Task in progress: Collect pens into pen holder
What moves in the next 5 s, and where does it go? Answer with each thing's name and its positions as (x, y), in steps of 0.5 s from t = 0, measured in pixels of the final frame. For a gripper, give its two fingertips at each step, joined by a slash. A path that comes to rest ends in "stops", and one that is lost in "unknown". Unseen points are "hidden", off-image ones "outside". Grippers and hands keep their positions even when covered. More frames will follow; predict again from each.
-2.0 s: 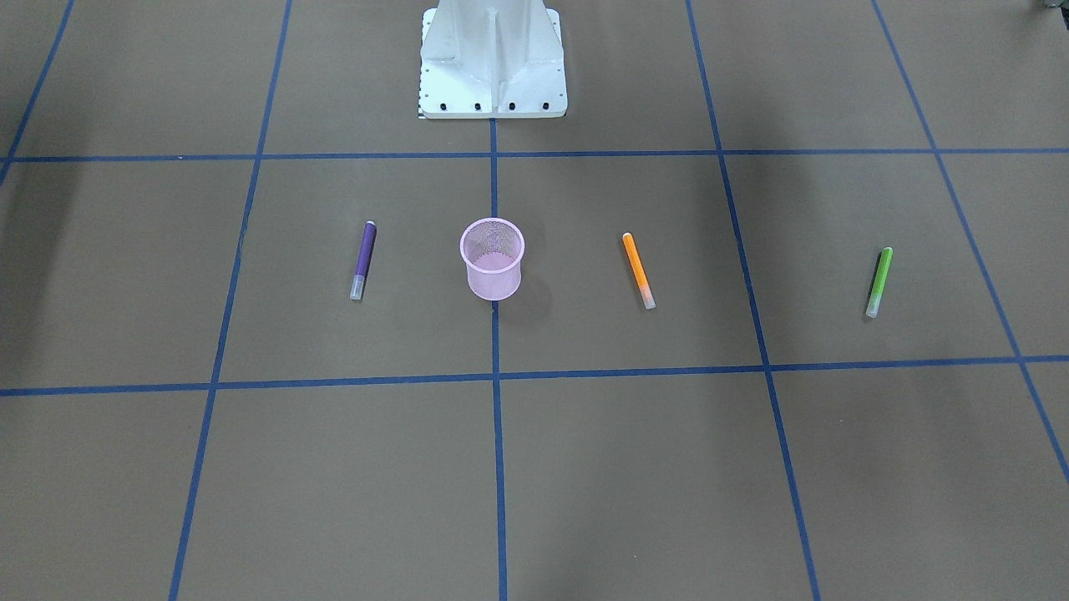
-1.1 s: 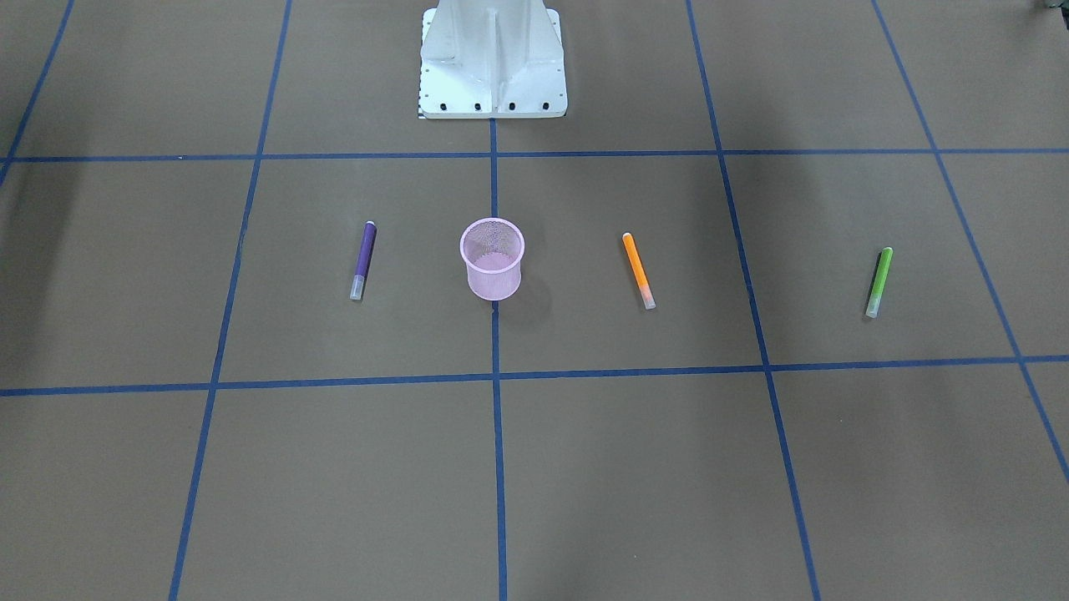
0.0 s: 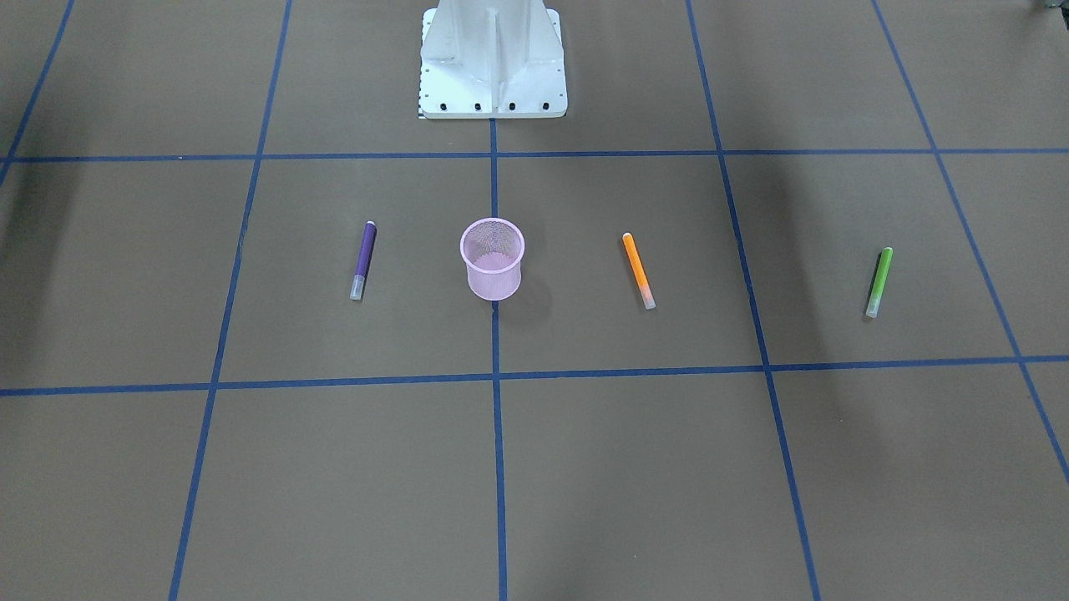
green pen: (879, 282) (879, 282) (879, 282) (879, 282) (879, 282) (879, 282) (879, 282) (879, 282) (878, 281) (861, 282) (814, 285)
robot's left gripper: outside (1049, 305)/(984, 278) (936, 311)/(879, 293) (901, 301)/(853, 284) (890, 298)/(855, 285) (886, 298)/(859, 287) (883, 300)/(858, 289) (879, 299)/(861, 292) (879, 299)/(861, 292) (873, 297)/(863, 293) (840, 294)/(830, 288)

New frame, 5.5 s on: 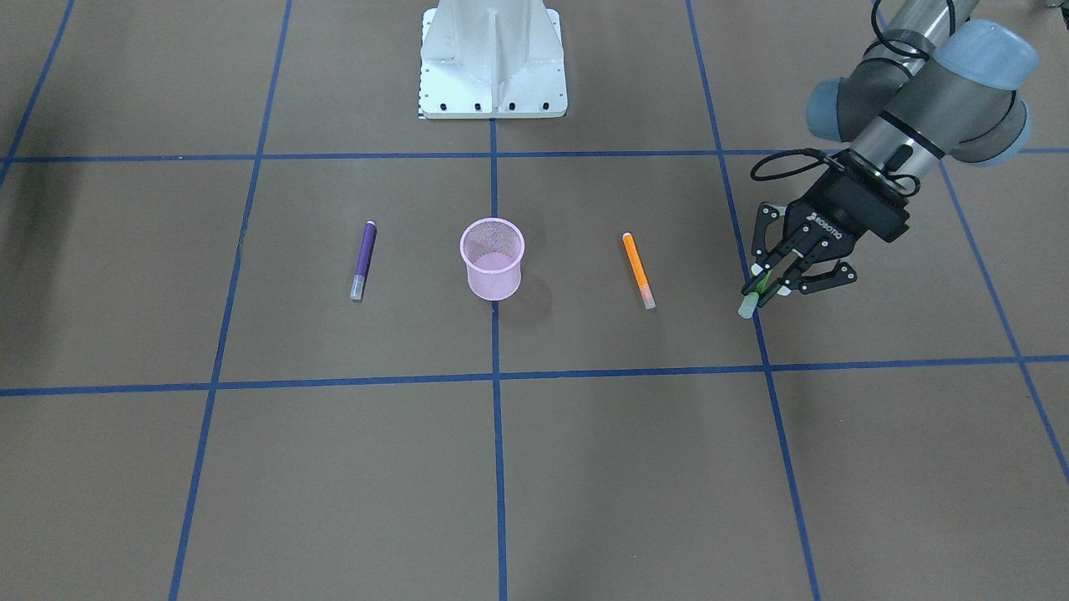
green pen: (763, 289) (663, 268) (562, 248) (491, 237) (492, 250) (493, 260) stops
robot's left gripper: (756, 304)/(745, 295) (606, 274)/(595, 264) (512, 248)/(502, 239) (480, 247)/(471, 238) (483, 249)/(454, 220) (528, 239)/(476, 190) (710, 278)/(646, 241) (945, 278)/(871, 248) (1045, 253)/(968, 232) (1056, 247)/(980, 229) (1057, 249)/(982, 232)
robot's right gripper: outside outside outside outside outside outside outside (107, 274)/(36, 283) (255, 276)/(190, 281) (356, 272)/(297, 270) (377, 279)/(326, 275)

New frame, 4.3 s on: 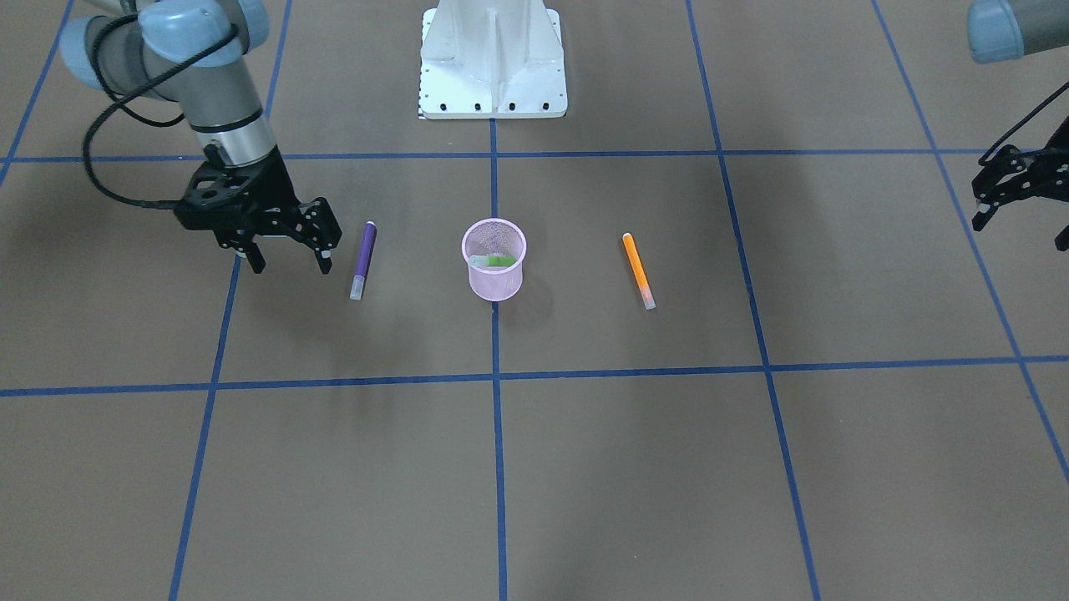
purple pen: (362, 260) (362, 260) (362, 260) (362, 260) (362, 260) (361, 260) (361, 260) (373, 261) (389, 262) (407, 262) (446, 254)
robot's right gripper: (330, 272)/(268, 272) (378, 277)/(324, 273) (374, 282)/(330, 278) (369, 283)/(342, 280) (369, 281)/(347, 278) (370, 278)/(349, 276) (366, 279)/(351, 277) (358, 288)/(347, 287) (377, 281)/(365, 280) (405, 275)/(393, 274) (443, 268)/(431, 267)

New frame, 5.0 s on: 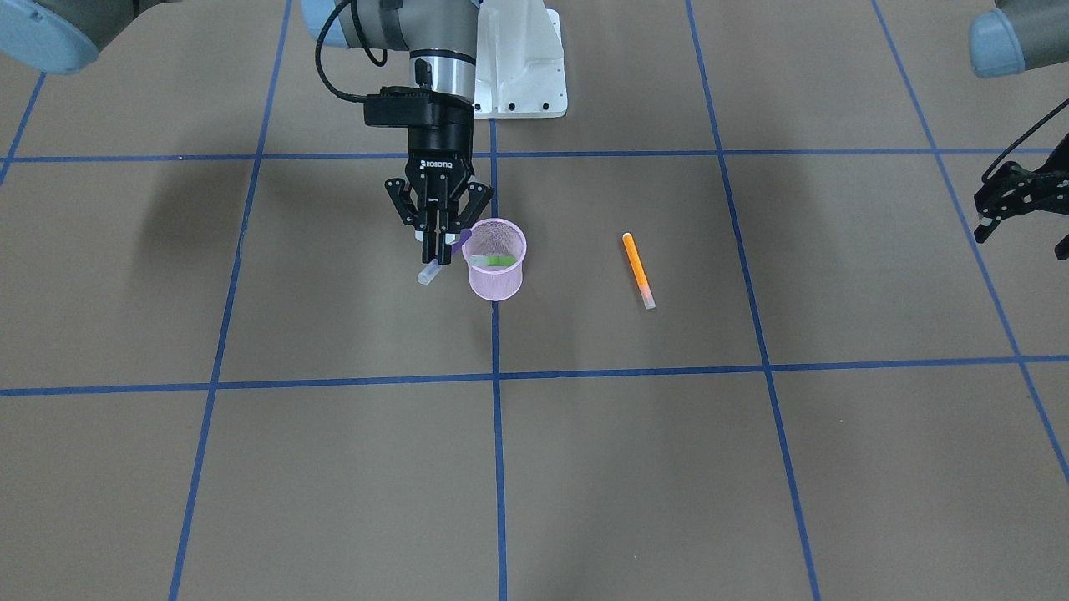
purple pen: (446, 254) (476, 250) (488, 252) (490, 257) stops
robot's left gripper: (1055, 256)/(981, 240) (1055, 257)/(980, 241) (1055, 258)/(981, 242) (1049, 260)/(975, 246) (971, 266)/(905, 256) (830, 269)/(772, 264) (727, 266)/(671, 270) (678, 291)/(623, 297) (669, 293)/(631, 296) (664, 293)/(636, 296) (658, 290)/(632, 292)
robot's right gripper: (443, 268)/(431, 267) (477, 266)/(465, 265) (493, 258)/(462, 256) (500, 258)/(433, 253) (419, 308)/(346, 303) (278, 312)/(194, 324) (148, 302)/(57, 329) (129, 299)/(39, 326) stops

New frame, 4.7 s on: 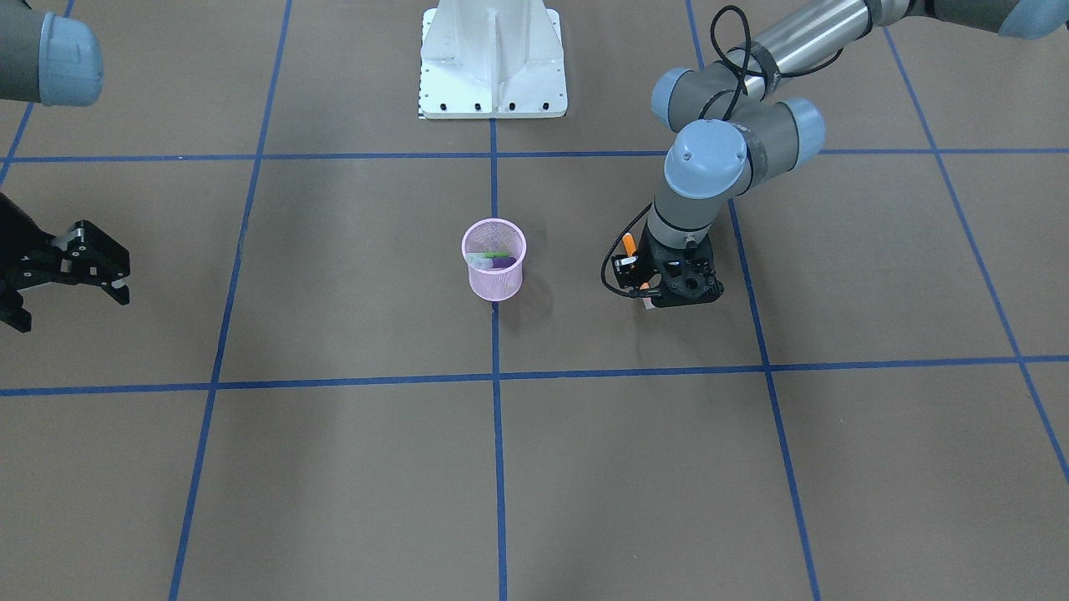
orange pen: (638, 270) (638, 270) (637, 270) (631, 268) (614, 262) (556, 246) (501, 231) (505, 246) (507, 259) stops
robot's left gripper: (661, 291)/(633, 294) (655, 289)/(634, 291) (655, 289)/(635, 290) (644, 287)/(634, 288) (620, 277)/(609, 276) (547, 254)/(536, 248) (497, 245)/(486, 236) (485, 253)/(475, 244) (489, 259)/(456, 229) (542, 259)/(489, 213) (706, 276)/(647, 239)
robot's right gripper: (124, 299)/(34, 325) (123, 299)/(33, 324) (122, 299)/(32, 324) (122, 299)/(32, 324) (122, 299)/(32, 324) (122, 299)/(32, 323) (122, 299)/(32, 323) (122, 299)/(32, 324) (121, 299)/(31, 324) (91, 302)/(0, 327) outside

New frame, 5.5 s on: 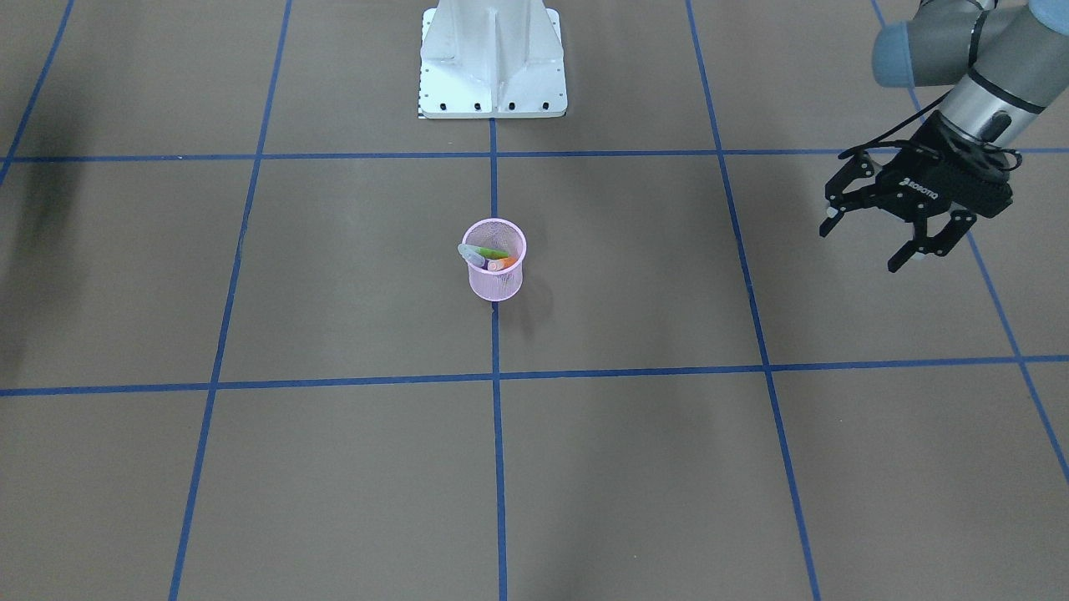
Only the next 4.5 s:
robot's left gripper: (885, 269)/(823, 236) (909, 265)/(846, 233) (909, 265)/(845, 232) (905, 267)/(841, 234) (902, 269)/(838, 236) (902, 270)/(839, 236) (902, 270)/(839, 236) (903, 270)/(839, 236) (903, 269)/(839, 236) (919, 268)/(854, 237)

